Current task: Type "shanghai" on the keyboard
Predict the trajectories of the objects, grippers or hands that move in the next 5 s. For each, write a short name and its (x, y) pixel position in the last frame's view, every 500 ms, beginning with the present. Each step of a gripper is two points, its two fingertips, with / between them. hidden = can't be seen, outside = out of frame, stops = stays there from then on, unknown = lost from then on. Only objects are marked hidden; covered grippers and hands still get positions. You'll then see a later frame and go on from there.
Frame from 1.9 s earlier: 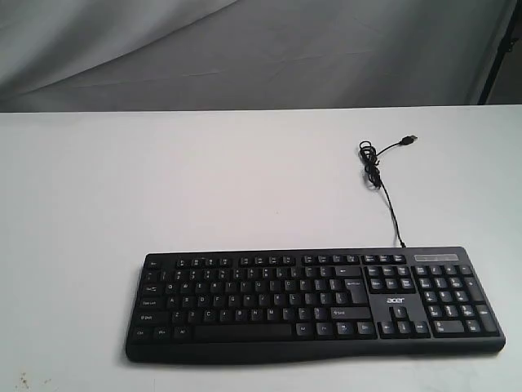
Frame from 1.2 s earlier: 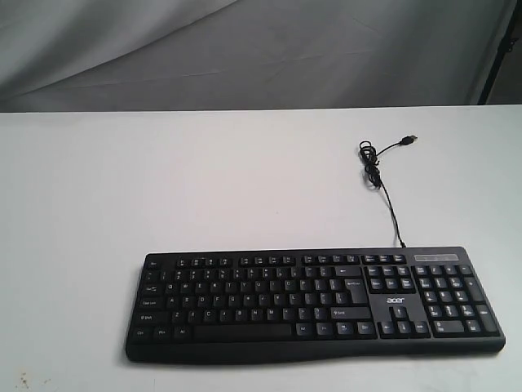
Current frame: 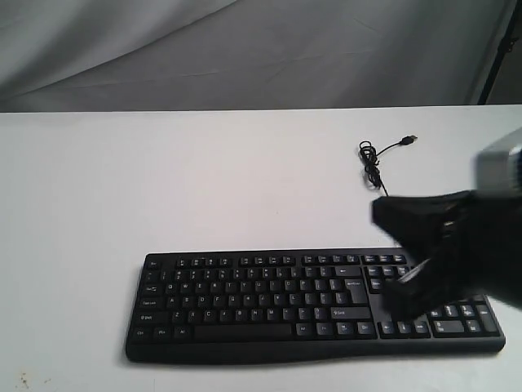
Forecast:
robot's right gripper: (384, 203)/(384, 203) (184, 272)/(184, 272) (167, 276)/(167, 276) (178, 285)/(178, 285) (183, 289)/(183, 289) (183, 296)/(183, 296) (182, 290)/(182, 290) (235, 293)/(235, 293) (244, 289)/(244, 289) (241, 291)/(241, 291) (239, 286)/(239, 286)

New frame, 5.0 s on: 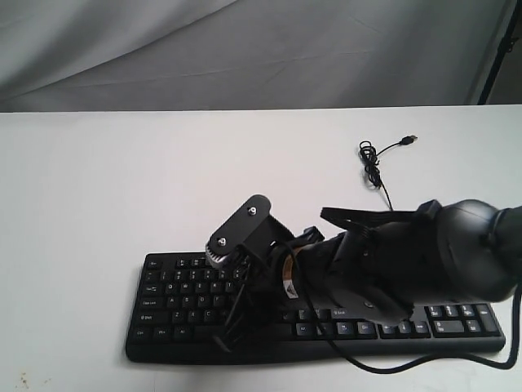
robot's right gripper: (239, 286)/(239, 286) (171, 281)/(171, 281) (166, 291)/(166, 291) (165, 296)/(165, 296) (165, 300)/(165, 300) (215, 294)/(215, 294) (247, 299)/(247, 299) (253, 301)/(253, 301) (250, 303)/(250, 303) (250, 307)/(250, 307) (232, 291)/(232, 291)

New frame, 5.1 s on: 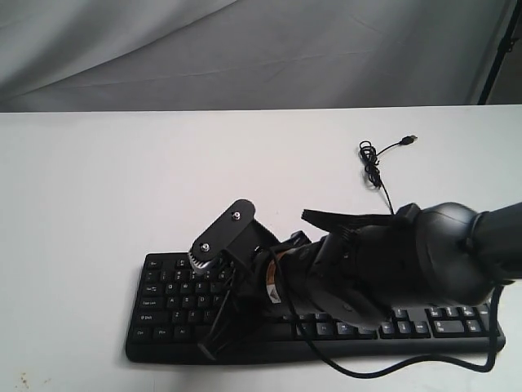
robot's right gripper: (228, 294)/(228, 294) (225, 293)/(225, 293) (224, 298)/(224, 298) (232, 289)/(232, 289) (243, 288)/(243, 288) (243, 293)/(243, 293) (240, 290)/(240, 290) (177, 275)/(177, 275) (163, 296)/(163, 296) (165, 301)/(165, 301) (168, 298)/(168, 298)

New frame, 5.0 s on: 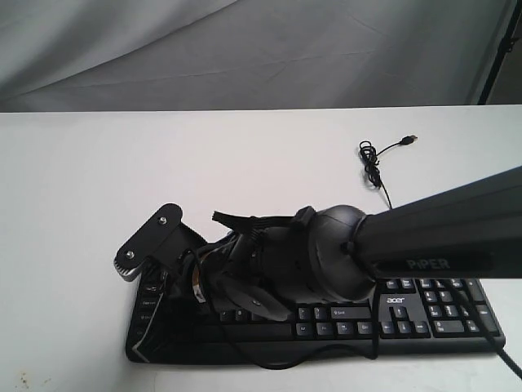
robot's right gripper: (168, 298)/(168, 298) (164, 288)/(164, 288) (226, 273)/(226, 273) (259, 278)/(259, 278) (267, 273)/(267, 273) (271, 278)/(271, 278) (272, 280)/(272, 280) (273, 277)/(273, 277) (331, 297)/(331, 297) (407, 311)/(407, 311) outside

